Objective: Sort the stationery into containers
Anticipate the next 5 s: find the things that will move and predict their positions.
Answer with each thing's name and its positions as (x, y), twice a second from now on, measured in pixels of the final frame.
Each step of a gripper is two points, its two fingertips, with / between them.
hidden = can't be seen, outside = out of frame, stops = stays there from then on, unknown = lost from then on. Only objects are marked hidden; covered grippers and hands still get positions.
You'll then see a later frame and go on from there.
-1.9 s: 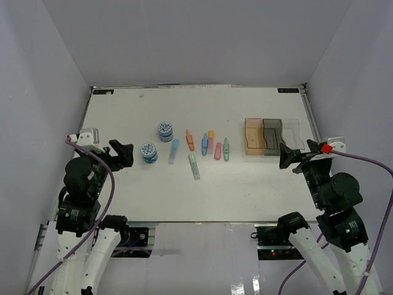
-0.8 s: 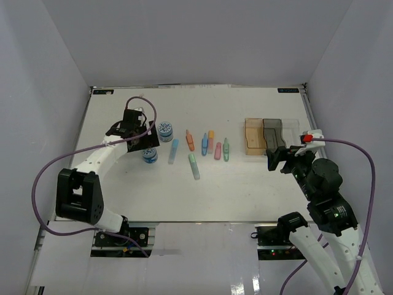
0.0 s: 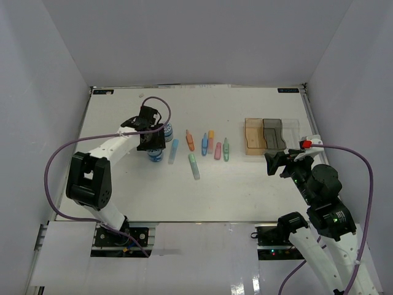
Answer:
blue round jar with patterned lid: (155, 152) (214, 161) (216, 166) (218, 170) (218, 170) (218, 170) (218, 170) hidden (294, 127) (293, 127) (291, 130)
robot's left gripper: (148, 149)/(163, 148) (207, 154)/(222, 160) (212, 164)/(226, 171) (202, 140)/(222, 144) (133, 137)/(153, 133) (128, 151)/(148, 148) (128, 151)/(148, 148) (129, 151)/(149, 148) stops
robot's right gripper: (266, 153)/(288, 149) (267, 153)/(289, 149) (267, 154)/(289, 152) (254, 154)/(274, 150) (225, 168)/(242, 158) (213, 171)/(228, 160) (212, 172)/(225, 162) (225, 151)/(239, 145) (285, 119)/(301, 123) (291, 121)/(305, 125) (286, 124)/(302, 128)

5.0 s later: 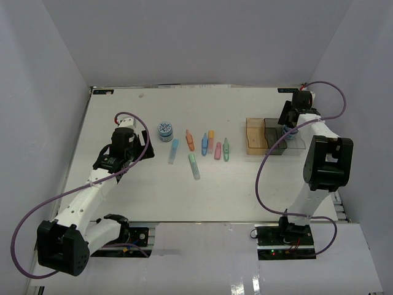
blue round jar with patterned lid: (165, 132) (165, 132) (165, 132) (165, 132) (165, 132) (198, 148) (217, 169) (220, 176) stops
robot's left gripper: (132, 151)/(151, 148) (134, 152)/(154, 149) (147, 131)/(165, 129) (156, 124)/(174, 125) (158, 131)/(171, 132) (181, 134)/(195, 138) (212, 171)/(226, 178) (211, 170)/(229, 178) (167, 131)/(187, 130) (129, 154)/(148, 149) (129, 151)/(149, 147)
robot's right gripper: (286, 123)/(302, 128) (284, 117)/(303, 122) (286, 110)/(307, 116) (272, 127)/(290, 131) (270, 128)/(289, 131) (267, 131)/(286, 133) (265, 135)/(284, 135) (260, 138)/(278, 136) (234, 153)/(250, 146) (215, 176)/(230, 165) (214, 180)/(230, 169)

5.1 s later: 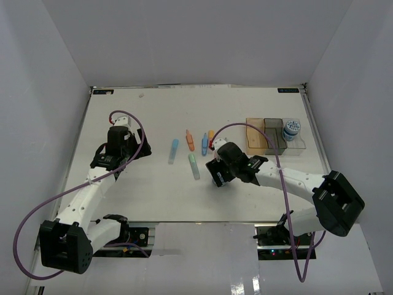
blue round jar with patterned lid: (220, 176) hidden (297, 136) (296, 138) (295, 139) (294, 140) hidden hidden (295, 141) stops
blue highlighter: (173, 151) (173, 151) (173, 151) (173, 151) (173, 151) (173, 151) hidden hidden (178, 149) (185, 144) (186, 143)
robot's left gripper: (129, 151)/(149, 147) (130, 151)/(149, 147) (130, 151)/(149, 147) (130, 151)/(149, 147) (131, 151)/(150, 147) (153, 163)/(171, 163) (162, 164)/(177, 164) (168, 160)/(174, 160) (172, 164)/(177, 164) (182, 159)/(187, 159) (184, 158)/(188, 158)
robot's right gripper: (215, 179)/(229, 169) (229, 160)/(243, 154) (286, 129)/(302, 133) (294, 133)/(308, 139) (286, 133)/(306, 140) (278, 124)/(299, 129) (264, 139)/(283, 141) (257, 143)/(276, 143) (233, 151)/(249, 147) (188, 140)/(205, 136) (182, 141)/(194, 139)

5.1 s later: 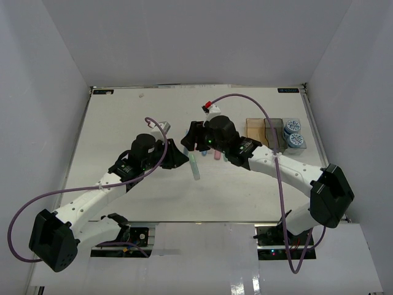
blue highlighter: (186, 143) (185, 142) (220, 128) (265, 135) (277, 138) stops
green highlighter: (194, 167) (194, 167) (194, 167) (194, 167) (194, 167) (194, 167) hidden hidden (196, 167) (198, 166) (229, 153)
robot's left gripper: (184, 158)/(188, 158) (185, 156)/(189, 156) (171, 155)/(188, 154) (136, 139)/(154, 135) (134, 143)/(152, 139) (133, 143)/(151, 139) stops
robot's right gripper: (182, 141)/(193, 139) (184, 140)/(187, 139) (220, 128)/(223, 127) (274, 129)/(277, 129) (266, 134)/(282, 132) (204, 143)/(220, 136) (190, 172)/(202, 165) (192, 166)/(196, 165) (219, 138)/(225, 137) (193, 172)/(204, 165) (194, 166)/(198, 164)

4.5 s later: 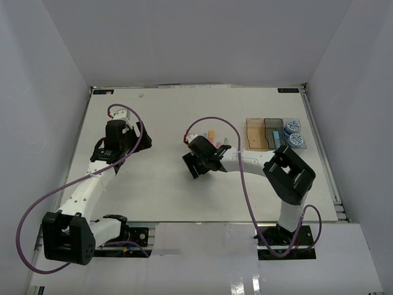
green highlighter: (196, 167) (228, 154) (259, 141) (274, 136) hidden (269, 139) hidden hidden hidden (269, 139) (269, 139)
orange highlighter: (211, 142) (211, 142) (211, 142) (211, 142) (211, 142) (211, 142) (211, 142) (212, 141) hidden hidden (273, 138)
robot's right gripper: (193, 172)/(204, 165) (194, 166)/(198, 164) (258, 126)/(263, 125) (271, 134)/(282, 134) (233, 129)/(245, 127) (209, 137)/(217, 136) (209, 140)/(215, 139) (211, 141)/(215, 141) (214, 134)/(218, 133) (270, 125)/(275, 125) (269, 136)/(280, 136)

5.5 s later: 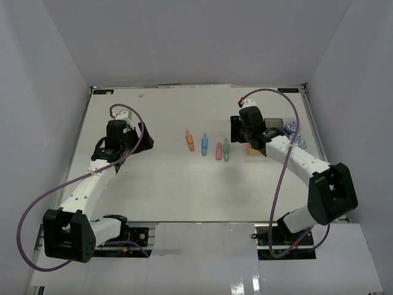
pink correction tape pen: (219, 151) (219, 151) (219, 151) (219, 151) (219, 148) hidden (260, 140) stops
robot's left gripper: (134, 145)/(152, 141) (134, 145)/(152, 141) (134, 145)/(152, 141) (134, 145)/(152, 141) (134, 146)/(152, 141) (134, 146)/(152, 141) (134, 146)/(152, 141) (134, 146)/(152, 141) (134, 146)/(152, 141) (139, 147)/(156, 142) (168, 153)/(181, 149)
robot's right gripper: (233, 135)/(245, 134) (223, 150)/(234, 149) (216, 150)/(226, 149) (214, 152)/(222, 151) (217, 144)/(222, 144) (256, 125)/(262, 125) (251, 131)/(264, 130) (227, 154)/(239, 151) (227, 156)/(237, 154) (231, 157)/(235, 157) (215, 155)/(219, 152)

